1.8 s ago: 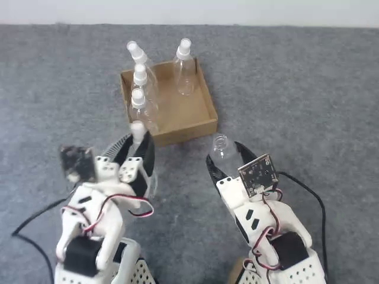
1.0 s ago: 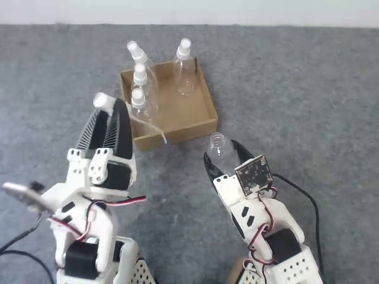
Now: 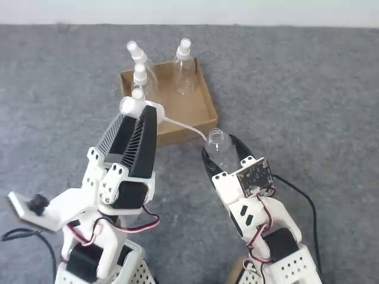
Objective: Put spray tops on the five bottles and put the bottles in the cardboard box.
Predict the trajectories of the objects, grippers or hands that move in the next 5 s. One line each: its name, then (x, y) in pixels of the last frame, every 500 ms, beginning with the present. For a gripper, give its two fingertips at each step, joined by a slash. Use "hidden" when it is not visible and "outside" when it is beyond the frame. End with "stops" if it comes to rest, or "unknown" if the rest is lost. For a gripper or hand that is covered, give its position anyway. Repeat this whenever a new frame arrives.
white spray top: (144, 111) (153, 110) (151, 108) (151, 108) (151, 109) (150, 109) (152, 112) (152, 112) (146, 110) stops
left gripper: (130, 111)/(151, 105) (139, 110)/(159, 104) (137, 109)/(157, 102) (137, 109)/(156, 102) (136, 110)/(156, 101) (136, 111)/(155, 101) (138, 112)/(157, 104) (138, 112)/(158, 104) (131, 111)/(151, 103) stops

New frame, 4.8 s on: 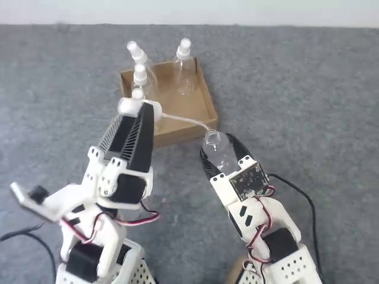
white spray top: (142, 109) (150, 111) (158, 113) (188, 133) (191, 137) (195, 144) (194, 143) stops
clear plastic bottle: (220, 154) (219, 154) (219, 154) (213, 158) (210, 161) stops
left gripper: (127, 111)/(148, 102) (136, 112)/(156, 105) (144, 114)/(165, 107) (177, 129)/(197, 129) (181, 132)/(200, 134) (186, 135)/(207, 141) (183, 135)/(195, 139) (179, 134)/(185, 137) (180, 131)/(185, 134) (182, 133)/(187, 135) (178, 130)/(183, 132)
right gripper: (201, 148)/(226, 133) (200, 149)/(225, 133) (199, 149)/(224, 133) (191, 156)/(215, 137) (188, 161)/(211, 140) stops

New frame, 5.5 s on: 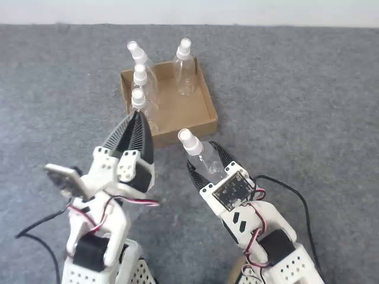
white spray top: (191, 143) (194, 150) (205, 166) (204, 163) (203, 162) (203, 162) (203, 162) (203, 162) (207, 158) (199, 131) (187, 102)
clear plastic bottle: (208, 163) (201, 169) (196, 162) (201, 158) (205, 155) (205, 155) (205, 155) (205, 155) (208, 146) (203, 124) (194, 106)
left gripper: (136, 111)/(141, 111) (177, 127)/(181, 130) (192, 140)/(195, 142) (177, 131)/(181, 132) (158, 124)/(162, 125) (127, 124)/(130, 124) (107, 123)/(110, 123) (100, 125)/(103, 125) (106, 129)/(109, 129) stops
right gripper: (188, 160)/(210, 141) (182, 168)/(204, 146) (184, 169)/(200, 147) (188, 163)/(207, 143) (191, 158)/(212, 140) (191, 158)/(212, 140) (191, 158)/(212, 140) (191, 158)/(212, 140) (192, 150)/(216, 131) (183, 129)/(209, 108) (174, 107)/(201, 90)

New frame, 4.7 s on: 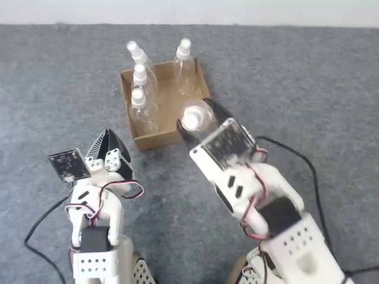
white spray top: (193, 118) (182, 91) (182, 73) (180, 75) (179, 80) (179, 79) (183, 80) (188, 80) stops
clear plastic bottle: (199, 115) (191, 99) (188, 92) (186, 96) (187, 100) (187, 100) (189, 101) (192, 103) stops
right gripper: (178, 120)/(204, 98) (172, 99)/(198, 85) (174, 85)/(199, 78) (171, 89)/(197, 83) (172, 96)/(198, 88) (172, 95)/(198, 88) (174, 96)/(200, 88) (176, 96)/(202, 89) (178, 97)/(204, 90) (181, 100)/(206, 93) (185, 105)/(208, 99)

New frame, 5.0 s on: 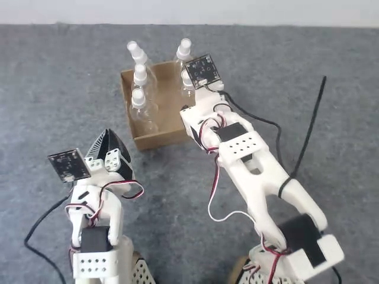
left gripper: (107, 129)/(110, 129) (107, 129)/(110, 129) (107, 129)/(110, 129) (107, 129)/(110, 129) (107, 129)/(110, 129) (107, 129)/(110, 129) (107, 129)/(110, 129) (107, 129)/(110, 129) (107, 129)/(110, 129) (107, 130)/(110, 130) (114, 152)/(117, 152)
right gripper: (185, 105)/(208, 99) (193, 119)/(212, 111) (202, 131)/(219, 124) (214, 140)/(228, 135) (227, 148)/(237, 146) (237, 150)/(245, 149) (239, 149)/(247, 147) (277, 144)/(285, 145) (285, 149)/(293, 150) (279, 170)/(287, 171) (277, 192)/(284, 194)

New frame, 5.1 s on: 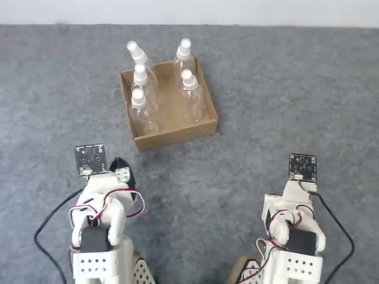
left gripper: (115, 157)/(118, 157) (117, 180)/(120, 179) stops

